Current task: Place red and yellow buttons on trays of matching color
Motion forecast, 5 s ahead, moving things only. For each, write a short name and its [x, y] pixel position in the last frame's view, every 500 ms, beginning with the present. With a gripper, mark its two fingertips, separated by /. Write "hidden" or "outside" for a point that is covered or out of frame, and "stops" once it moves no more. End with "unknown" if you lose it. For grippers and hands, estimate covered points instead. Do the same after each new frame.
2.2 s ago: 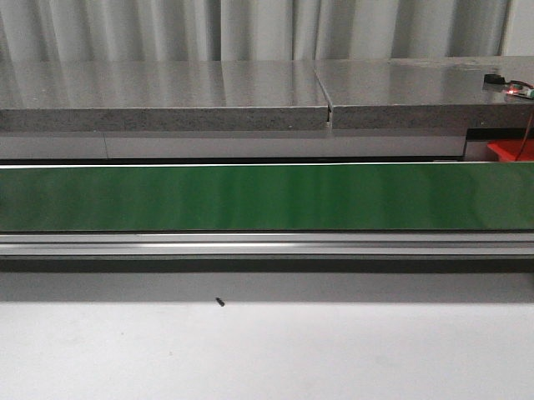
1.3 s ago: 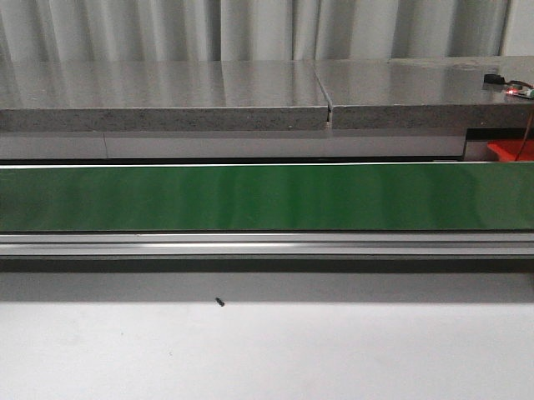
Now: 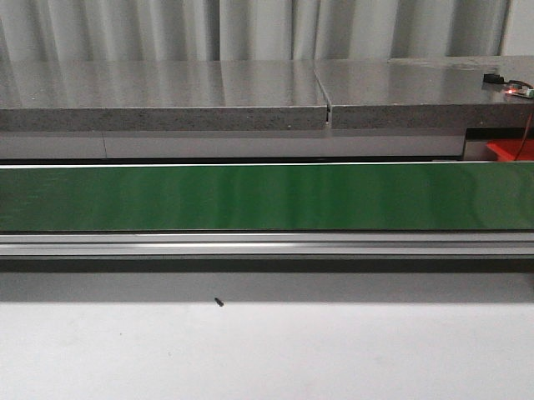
yellow mushroom push button: hidden [4, 181] [11, 165] [31, 164] [51, 164] [71, 163] [95, 163] [121, 162] [146, 162] [169, 162] [193, 162]

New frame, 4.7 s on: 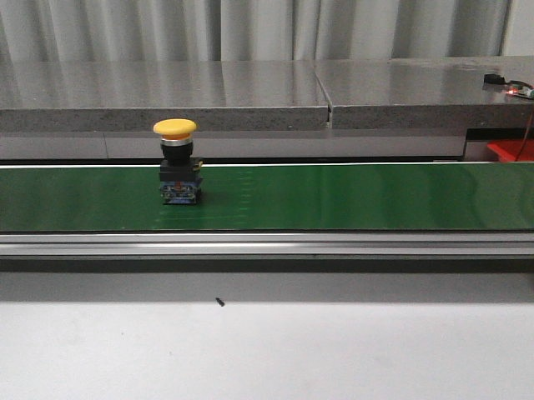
yellow mushroom push button: [179, 162] [202, 162] [224, 162] [246, 162] [270, 162] [295, 161] [320, 161] [345, 161] [370, 161] [392, 158] [411, 153]
yellow mushroom push button: hidden hidden hidden hidden [3, 188] [8, 168] [23, 165] [46, 165] [69, 164] [92, 164] [115, 164]
robot's right gripper: outside outside outside outside outside outside outside [469, 51]/[520, 67] [388, 123]/[432, 121] [376, 143]/[419, 140] [384, 139]/[409, 140]

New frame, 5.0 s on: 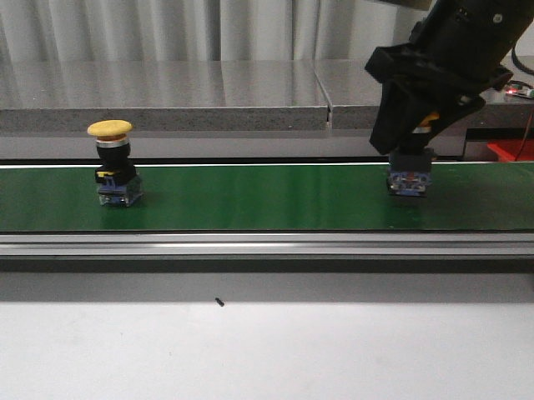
yellow mushroom push button: [115, 164] [139, 163] [164, 163] [189, 163] [215, 163] [242, 162] [265, 162] [287, 162] [313, 162] [338, 162] [365, 162]
robot's right gripper: [384, 139]/[409, 140] outside outside outside outside outside outside outside outside [459, 55]/[504, 64] [390, 119]/[433, 124]

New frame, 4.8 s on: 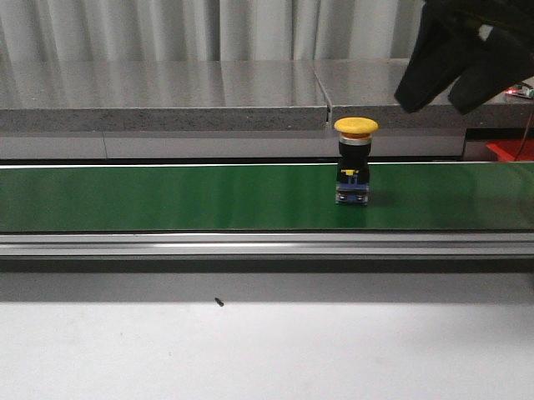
yellow mushroom push button: [354, 162] [382, 162] [405, 160] [420, 145] [529, 47] hidden hidden hidden hidden hidden hidden
robot's right gripper: [416, 91]/[459, 97] [382, 132]/[424, 135] [383, 131]/[417, 132] [389, 134]/[416, 136] outside outside stops

